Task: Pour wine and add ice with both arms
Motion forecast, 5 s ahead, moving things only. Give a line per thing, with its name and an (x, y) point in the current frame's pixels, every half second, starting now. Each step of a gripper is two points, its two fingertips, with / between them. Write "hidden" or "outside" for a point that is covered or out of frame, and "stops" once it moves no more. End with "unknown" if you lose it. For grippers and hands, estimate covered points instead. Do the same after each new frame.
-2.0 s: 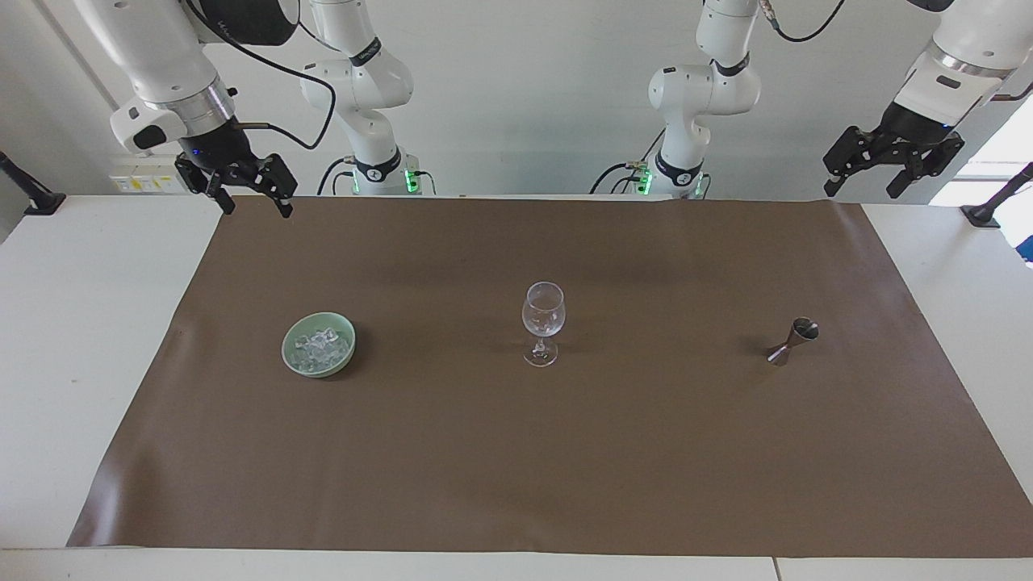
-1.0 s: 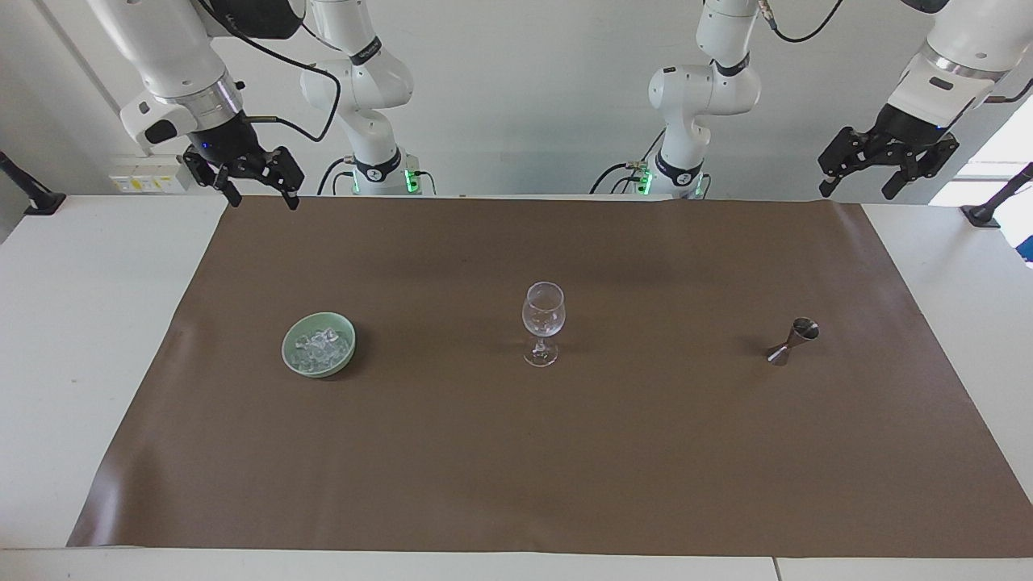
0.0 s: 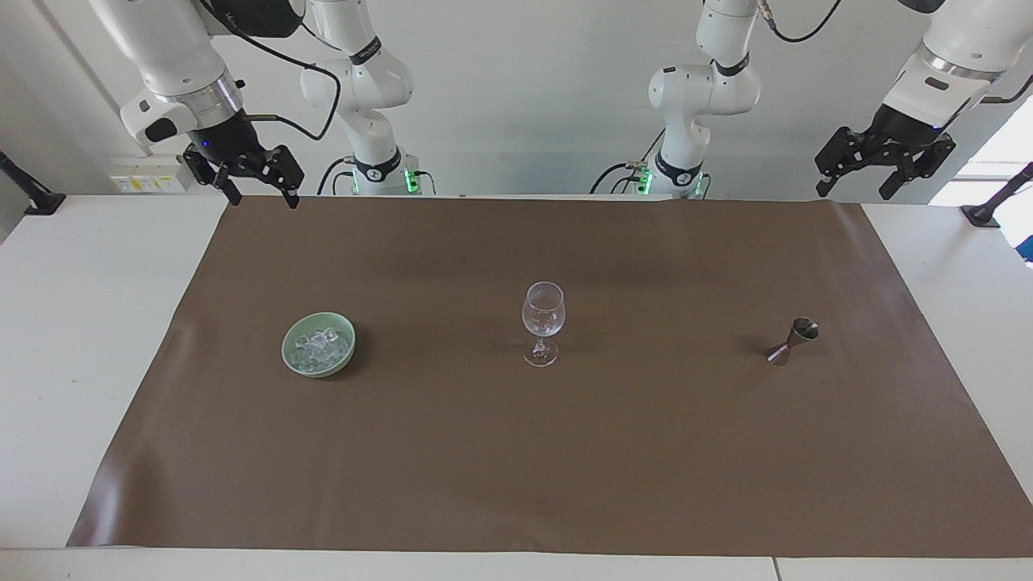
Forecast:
robot's left gripper: (827, 191)/(886, 193) (817, 192)/(877, 195) (815, 192)/(875, 195) (823, 200)/(883, 203) (881, 256)/(935, 251) (908, 294)/(933, 275) (914, 321)/(901, 283) (908, 333)/(880, 291) (887, 349)/(855, 308) (876, 344)/(844, 305) (852, 348)/(823, 312)
robot's right gripper: (239, 201)/(293, 204) (235, 195)/(290, 197) (233, 188)/(287, 190) (225, 182)/(281, 186) (224, 197)/(281, 201) (225, 198)/(281, 202) (224, 197)/(281, 201) (222, 194)/(279, 199) (220, 189)/(277, 193) (216, 175)/(273, 179) (216, 175)/(273, 179)

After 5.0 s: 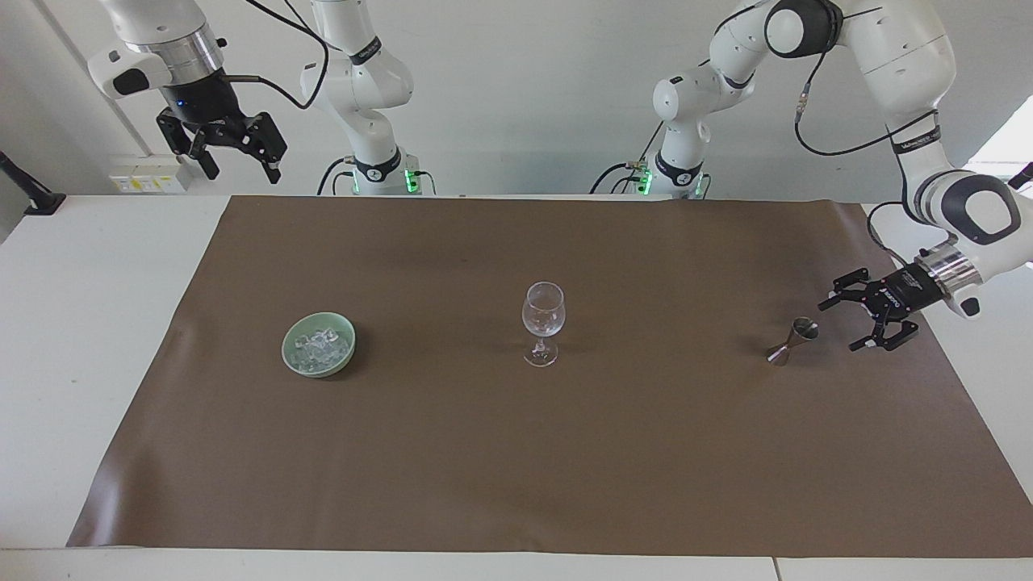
metal jigger: (793, 341) (793, 341) (793, 341) (793, 341) (793, 341) (793, 341) (796, 343) (796, 342) (790, 338) (774, 333) (750, 332)
robot's left gripper: (854, 347)/(825, 310) (832, 361)/(803, 325) (813, 366)/(784, 331) (803, 369)/(776, 336) (804, 367)/(780, 339) (799, 364)/(782, 344) (794, 358)/(787, 349) (796, 357)/(789, 349) (790, 352)/(783, 343) (770, 348)/(764, 338) (746, 350)/(740, 339)

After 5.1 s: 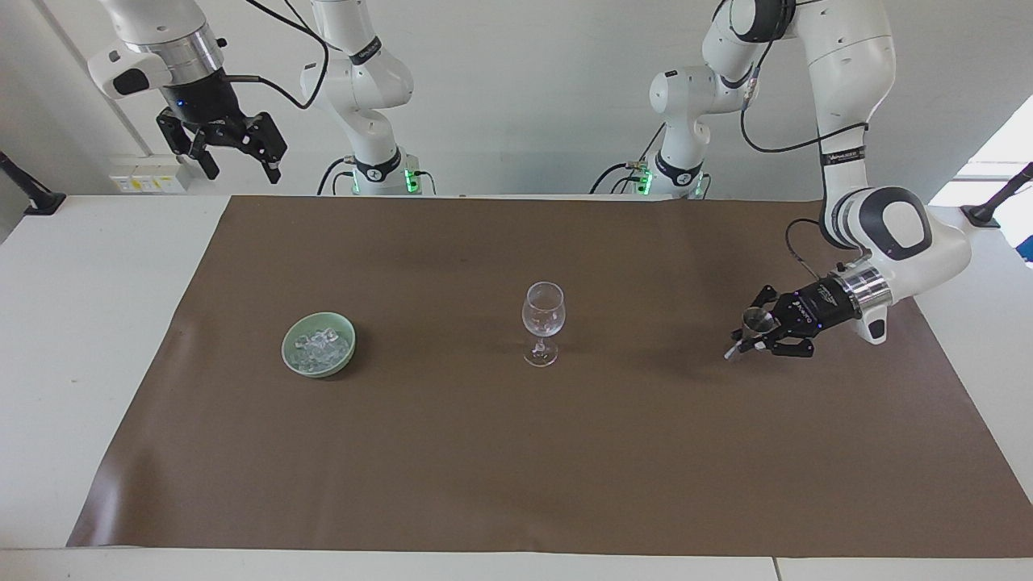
metal jigger: (746, 332) (717, 326) (667, 313) (621, 306) (593, 303) (580, 302) (575, 305) stops
robot's left gripper: (742, 349)/(736, 339) (712, 343)/(706, 333) (663, 329)/(657, 318) (616, 322)/(610, 313) (591, 319)/(587, 311) (582, 318)/(580, 311) (573, 320)/(571, 313) (574, 322)/(573, 317) stops

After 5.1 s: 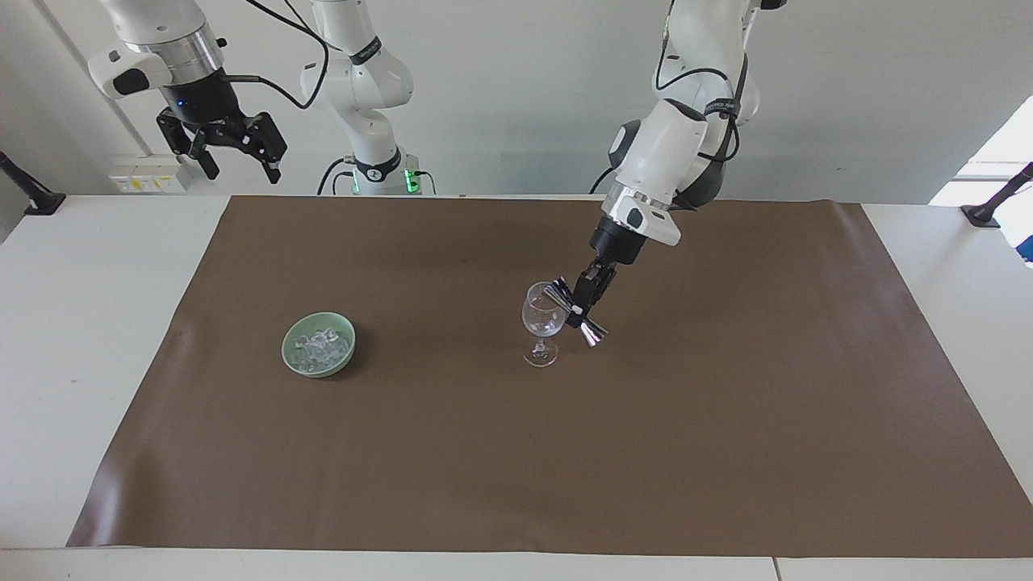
metal jigger: (576, 313) (576, 313) (576, 313) (575, 313) (573, 311) (572, 310) (582, 315) (610, 322) (658, 325) (719, 311) (762, 305)
robot's left gripper: (573, 325)/(576, 322) (573, 324)/(579, 322) (572, 324)/(579, 323) (571, 322)/(579, 321) (569, 320)/(578, 320) (566, 319)/(575, 320) (578, 325)/(587, 325) (604, 335)/(608, 331) (657, 344)/(655, 336) (720, 328)/(715, 318) (754, 319)/(747, 309)

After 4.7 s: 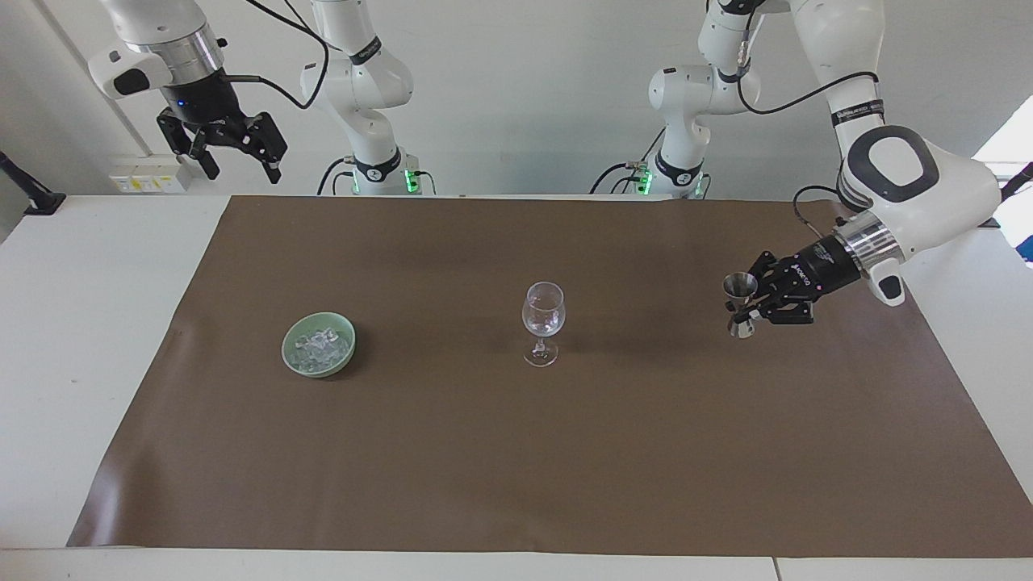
metal jigger: (741, 302) (775, 307) (798, 313) (798, 317) (785, 314) stops
robot's left gripper: (738, 320)/(732, 310) (759, 322)/(752, 312) (793, 331)/(786, 321) (793, 334)/(786, 325) (780, 328)/(773, 319) (776, 327)/(768, 319) (782, 330)/(770, 317) (788, 332)/(770, 314) (812, 333)/(781, 301) (836, 328)/(806, 297) (861, 323)/(833, 294)
robot's right gripper: (216, 175)/(274, 179) (218, 170)/(275, 174) (234, 198)/(290, 200) (273, 253)/(327, 249) (291, 305)/(342, 295) (289, 340)/(337, 329) (298, 340)/(339, 330) (306, 340)/(334, 333) (308, 340)/(332, 335) (314, 340)/(327, 337) (318, 338)/(322, 337)

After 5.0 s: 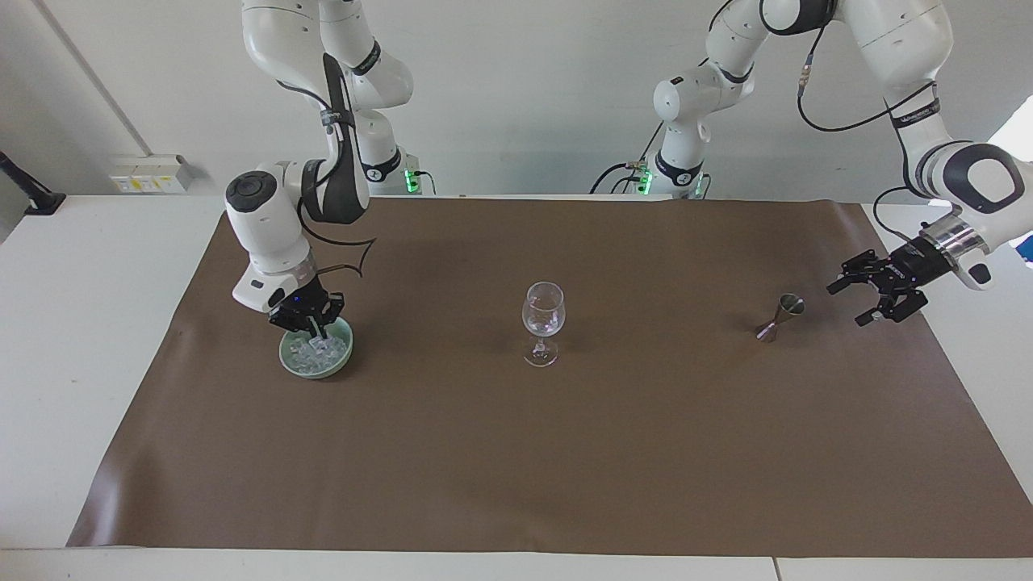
clear ice cube: (316, 344) (316, 344) (316, 344) (316, 344) (316, 344) (315, 344) (315, 339) (311, 306) (329, 267) (417, 259) (483, 261)
robot's left gripper: (861, 322)/(834, 293) (831, 311)/(826, 287) (822, 282)/(844, 271) (858, 245)/(899, 242) (849, 240)/(904, 237) (847, 207)/(904, 206) (834, 185)/(892, 186) (826, 187)/(882, 188) (809, 178)/(864, 178) (808, 177)/(864, 179) (814, 183)/(870, 184)
robot's right gripper: (317, 338)/(323, 337) (292, 340)/(335, 330) (296, 350)/(338, 340) (301, 349)/(333, 342) (303, 349)/(329, 343) (306, 349)/(328, 344) (312, 347)/(323, 344) (300, 315)/(313, 312) (323, 269)/(336, 267) (409, 264)/(422, 262) (496, 263)/(508, 261)

